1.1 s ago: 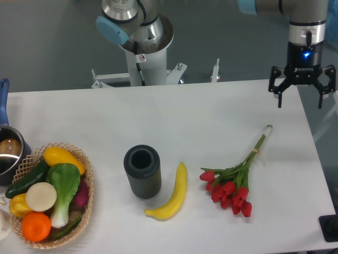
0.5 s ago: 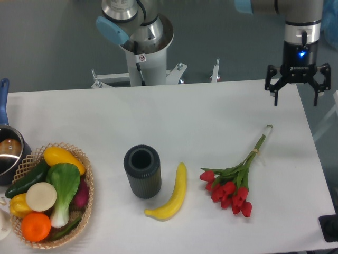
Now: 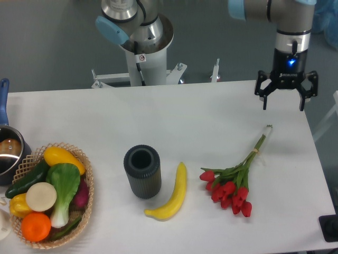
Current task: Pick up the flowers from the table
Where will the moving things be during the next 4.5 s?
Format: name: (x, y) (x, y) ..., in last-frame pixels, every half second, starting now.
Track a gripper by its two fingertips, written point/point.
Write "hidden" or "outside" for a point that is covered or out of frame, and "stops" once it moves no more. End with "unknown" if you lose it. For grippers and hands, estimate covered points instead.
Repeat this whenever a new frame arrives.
bunch of red tulips: (237, 177) (237, 177) (237, 177) (237, 177) (237, 177) (237, 177) (237, 177) (242, 177) (249, 178) (261, 174)
gripper: (299, 109)/(265, 108) (291, 123)/(259, 120) (280, 143)/(251, 135) (274, 158)/(247, 147) (267, 161)/(242, 148) (261, 164)/(238, 151) (256, 163)/(241, 155) (252, 162)/(245, 158) (255, 160)/(251, 158) (272, 155)/(266, 153)

